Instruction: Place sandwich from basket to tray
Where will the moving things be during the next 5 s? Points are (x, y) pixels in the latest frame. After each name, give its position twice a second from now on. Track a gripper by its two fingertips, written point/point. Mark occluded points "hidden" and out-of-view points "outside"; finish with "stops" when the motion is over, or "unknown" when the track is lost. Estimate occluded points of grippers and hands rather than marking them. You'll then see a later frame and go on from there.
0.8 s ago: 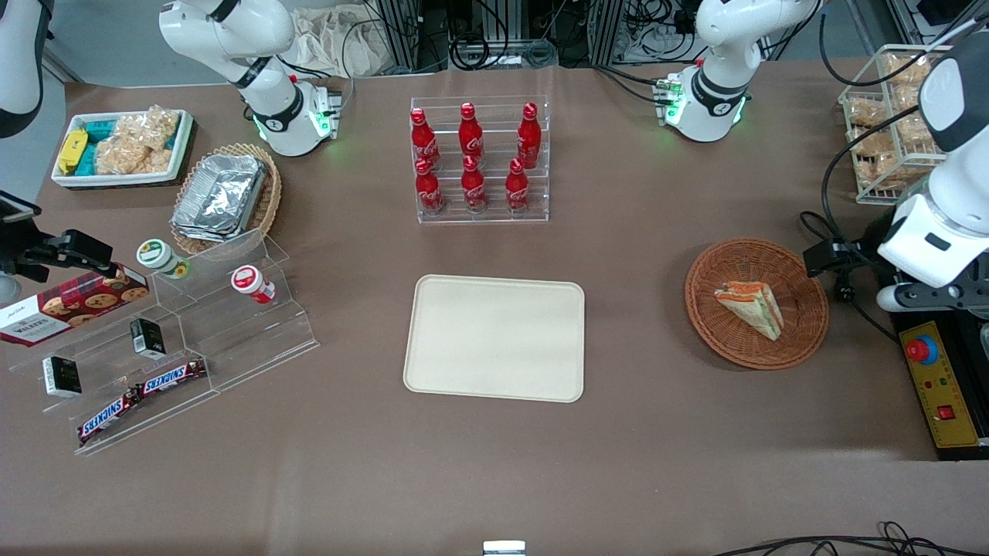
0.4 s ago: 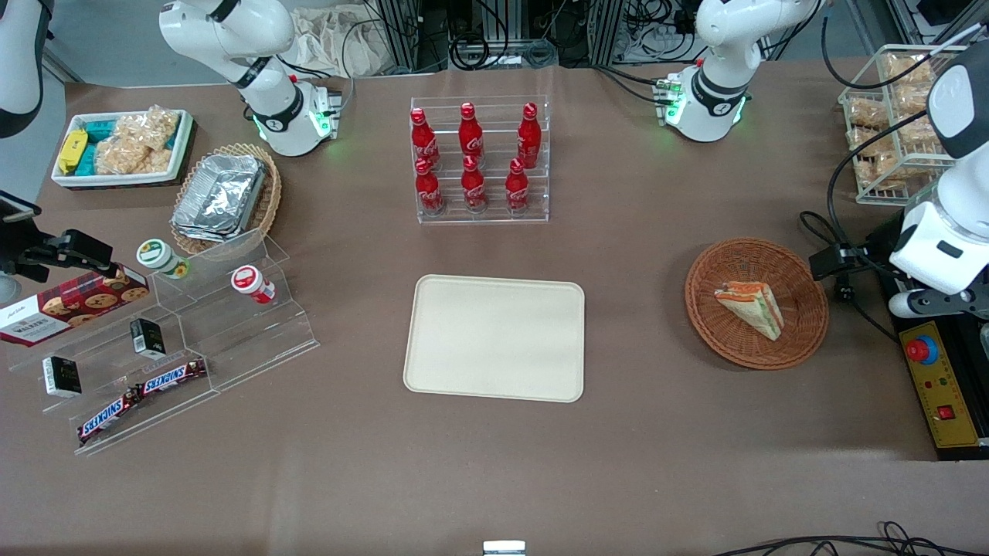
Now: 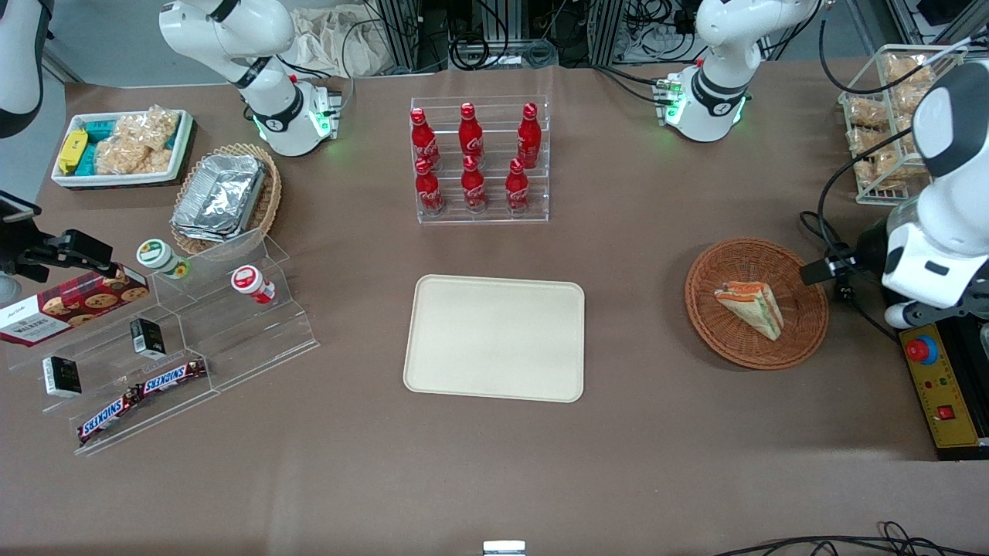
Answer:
wrapped triangular sandwich: (751, 306) (751, 306) (751, 306) (751, 306) (751, 306) (751, 306) (752, 306) (768, 300) (793, 286) hidden hidden
gripper: (809, 288)/(862, 271) (789, 306)/(822, 271) (763, 318)/(787, 284) (761, 316)/(782, 283) (760, 319)/(780, 286) (754, 321)/(772, 290) (759, 313)/(765, 301) (768, 311)/(772, 306) (811, 286)/(817, 281) (744, 294)/(752, 290) (617, 301)/(625, 300)

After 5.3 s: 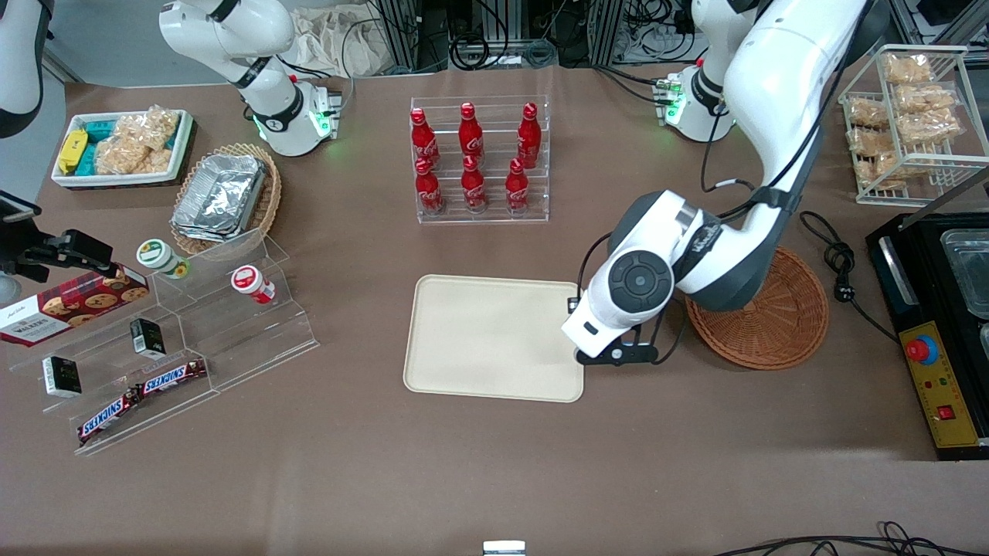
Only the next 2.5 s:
gripper: (596, 312)/(604, 311) (555, 324)/(562, 323) (545, 331)/(563, 331) (548, 329)/(594, 327) (611, 303)/(666, 296) (726, 278)/(786, 272)

